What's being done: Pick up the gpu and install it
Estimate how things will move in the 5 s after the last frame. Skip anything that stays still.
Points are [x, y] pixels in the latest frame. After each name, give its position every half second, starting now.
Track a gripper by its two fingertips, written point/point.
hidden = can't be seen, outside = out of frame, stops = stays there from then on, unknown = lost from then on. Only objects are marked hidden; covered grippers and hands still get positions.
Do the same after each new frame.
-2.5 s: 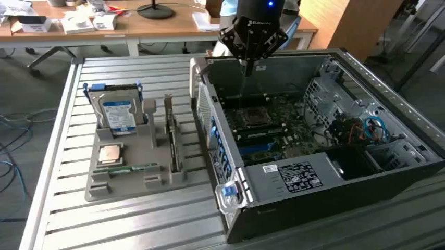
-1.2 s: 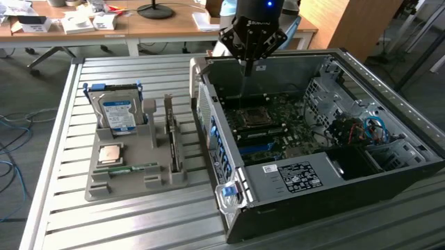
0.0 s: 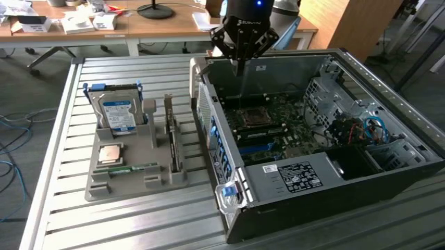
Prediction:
gripper: [238, 73]/[237, 73] [234, 73]/[234, 73] [230, 73]/[230, 73] [226, 73]/[226, 73] [222, 73]/[221, 73] [216, 73]/[216, 73] [211, 73]/[211, 73] [206, 73]/[206, 73] [202, 74]/[202, 74] [197, 74]/[196, 74] [193, 74]/[193, 74]

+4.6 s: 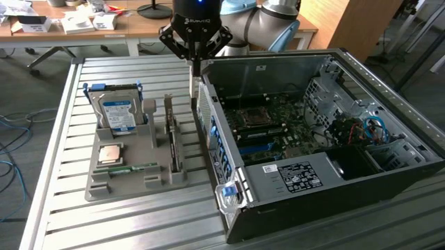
gripper: [196, 74]/[196, 74] [192, 74]/[192, 74] [188, 74]/[188, 74] [184, 75]/[184, 75] [181, 75]/[180, 75] [178, 76]/[177, 76] [174, 76]/[174, 76] [170, 76]/[170, 76] stops

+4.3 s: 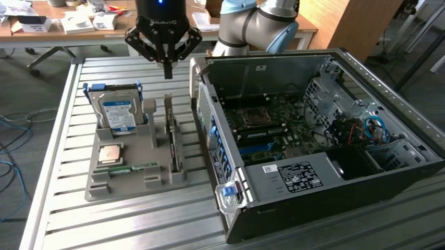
gripper: [168, 77]/[168, 77] [168, 77]/[168, 77] [168, 79]/[168, 79] [168, 80]/[167, 80] [168, 83]/[168, 83] [168, 85]/[167, 85] [168, 87]/[168, 87] [167, 89]/[167, 89] [167, 90]/[167, 90] stops

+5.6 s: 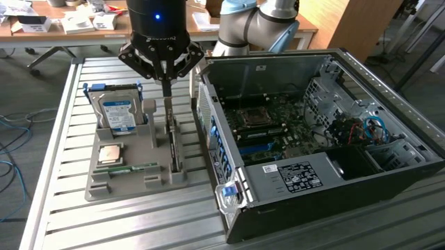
gripper: [168, 94]/[167, 94] [168, 94]/[167, 94] [168, 94]/[167, 94] [172, 94]/[162, 95] [176, 93]/[158, 94] [176, 93]/[158, 94] [178, 93]/[156, 94] [178, 94]/[156, 95] [178, 96]/[157, 98] [179, 98]/[157, 100] [179, 101]/[157, 102]

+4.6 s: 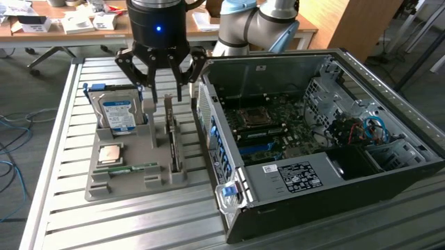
gripper: [179, 99]/[157, 100] [179, 102]/[157, 103] [179, 104]/[158, 106] [179, 106]/[158, 108] [179, 109]/[159, 111] [179, 112]/[159, 113] [179, 114]/[159, 116] [180, 117]/[160, 119] [180, 120]/[160, 122] [180, 123]/[161, 125] [180, 125]/[161, 127]

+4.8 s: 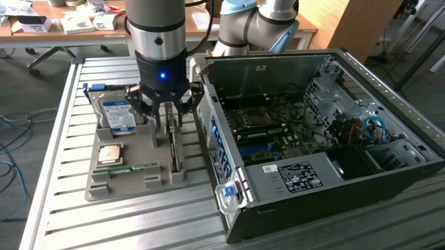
gripper: [180, 124]/[161, 126] [180, 126]/[161, 128] [180, 128]/[162, 130] [180, 130]/[162, 132] [180, 132]/[162, 133] [180, 133]/[162, 134] [182, 133]/[164, 135] [182, 135]/[164, 137] [182, 137]/[164, 139] [182, 139]/[165, 141] [183, 141]/[165, 143]

